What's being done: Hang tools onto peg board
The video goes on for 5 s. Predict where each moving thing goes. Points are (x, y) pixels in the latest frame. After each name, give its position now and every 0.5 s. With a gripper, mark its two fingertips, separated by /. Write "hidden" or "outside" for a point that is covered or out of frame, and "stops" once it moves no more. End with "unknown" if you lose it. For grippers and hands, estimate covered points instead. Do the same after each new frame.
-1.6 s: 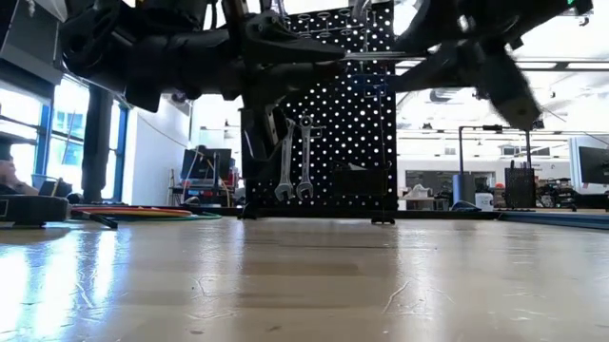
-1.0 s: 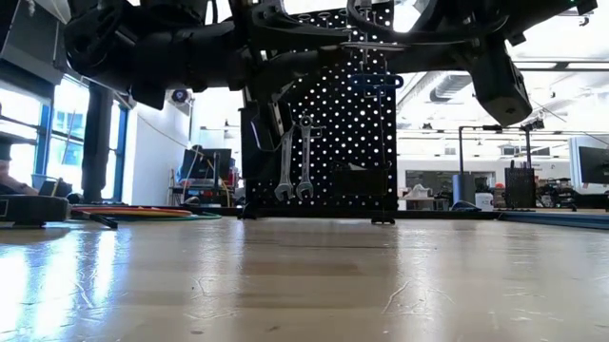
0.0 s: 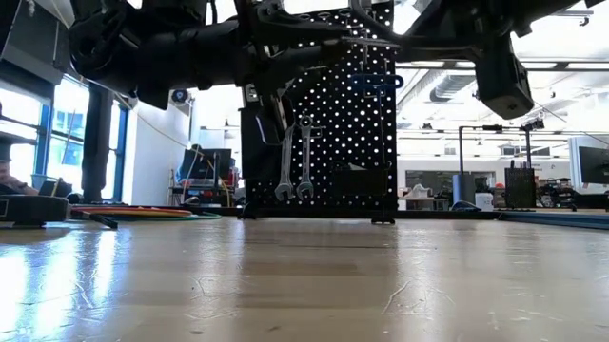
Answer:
silver combination wrench: (377, 43) (380, 63) (383, 83) (373, 102) (342, 119) (347, 122) (375, 90) (367, 112) (334, 139) (329, 134) (324, 129)
robot's left gripper: (352, 35)/(352, 31) (349, 6)/outside (336, 86)/(328, 53) (299, 187)/(293, 174) (279, 209)/(272, 206) (278, 209)/(269, 207) (275, 209)/(265, 209) (274, 207)/(263, 206) (281, 200)/(273, 199) (278, 205)/(268, 205) (278, 204)/(269, 203)
robot's right gripper: (393, 55)/(393, 53) (393, 55)/(393, 54) (415, 77)/(415, 77) (364, 130)/(364, 130) (328, 137)/(328, 137) (339, 147)/(339, 147) (376, 105)/(376, 105) (365, 123)/(365, 123) (330, 149)/(330, 149) (320, 144)/(321, 145) (319, 140)/(319, 141)

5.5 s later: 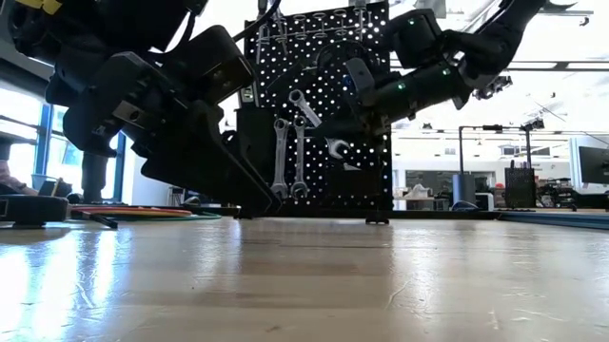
silver combination wrench: (319, 124) (317, 133) (317, 136) (314, 141) (309, 149) (303, 157) (304, 159) (297, 159) stops
robot's left gripper: (279, 204)/(269, 203) (276, 205)/(266, 204) (276, 206)/(266, 205) (276, 206)/(266, 205) (276, 206)/(266, 205) (276, 206)/(266, 205) (273, 209)/(263, 207) (265, 215)/(255, 212) (205, 211)/(189, 208) (112, 178)/(99, 182) (101, 182)/(88, 186)
robot's right gripper: (314, 135)/(314, 136) (312, 147)/(312, 147) (312, 148)/(313, 148) (317, 152)/(318, 152) (321, 155)/(321, 156) (320, 154)/(323, 156) (317, 158)/(323, 162) (326, 166)/(328, 172) (349, 176)/(347, 181) (361, 183)/(358, 186) (362, 182)/(359, 185)

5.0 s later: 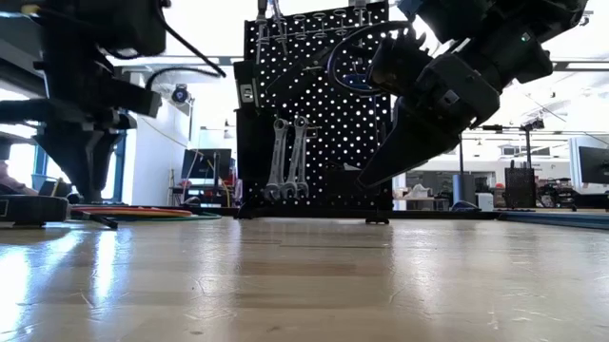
black tape measure: (34, 210) (34, 210) (32, 210) (119, 207) (258, 145) (320, 120) (361, 123) (340, 104) (333, 98) (333, 98) (341, 95)
robot's left gripper: (101, 182)/(88, 186) (93, 208)/(84, 212) (75, 224)/(73, 225) (147, 198)/(147, 198) (281, 101)/(281, 100) (336, 74)/(336, 74) (370, 82)/(370, 82) (357, 61)/(357, 61) (345, 55)/(345, 55) (339, 60)/(339, 60) (344, 57)/(344, 57)
robot's right gripper: (362, 182)/(359, 185) (372, 182)/(367, 184) (373, 182)/(369, 184) (383, 198)/(382, 198) (414, 150)/(414, 151) (447, 103)/(447, 108) (451, 107)/(451, 112) (450, 112)/(450, 115) (450, 117)/(449, 120) (453, 121)/(452, 123) (454, 122)/(452, 124)

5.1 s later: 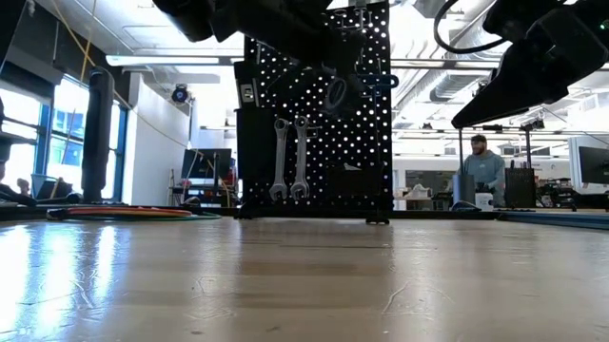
black tape measure: (343, 95) (344, 96) (349, 97) (356, 101) (360, 108) (357, 116) (353, 123) (364, 132) (376, 140) (384, 140) (384, 140)
robot's left gripper: (347, 56)/(347, 56) (354, 55)/(354, 55) (370, 62)/(370, 62) (368, 58)/(368, 58) (364, 64)/(364, 64) (360, 73)/(360, 73) (358, 83)/(358, 83) (360, 88)/(360, 88) (365, 103)/(371, 104) (368, 104)/(385, 103) (362, 113)/(381, 116)

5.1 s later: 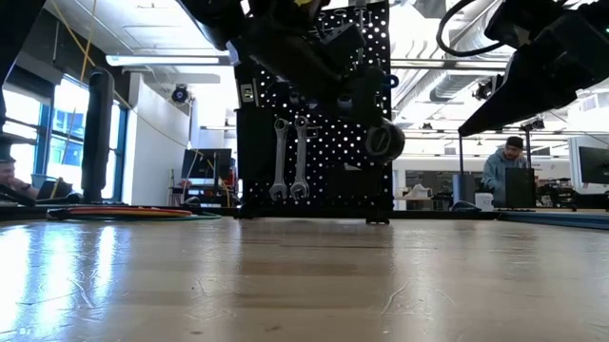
robot's left gripper: (361, 114)/(380, 117) (339, 84)/(356, 89) (284, 62)/(296, 62) (216, 72)/(223, 62) (195, 102)/(198, 95) (196, 91)/(194, 79) (181, 91)/(179, 78) (168, 97)/(163, 86) stops
robot's right gripper: (462, 130)/(459, 132) (460, 113)/(456, 116) (476, 2)/(469, 10) outside (486, 24)/(483, 29) (473, 53)/(470, 58) (470, 79)/(468, 85) (461, 110)/(462, 114) stops

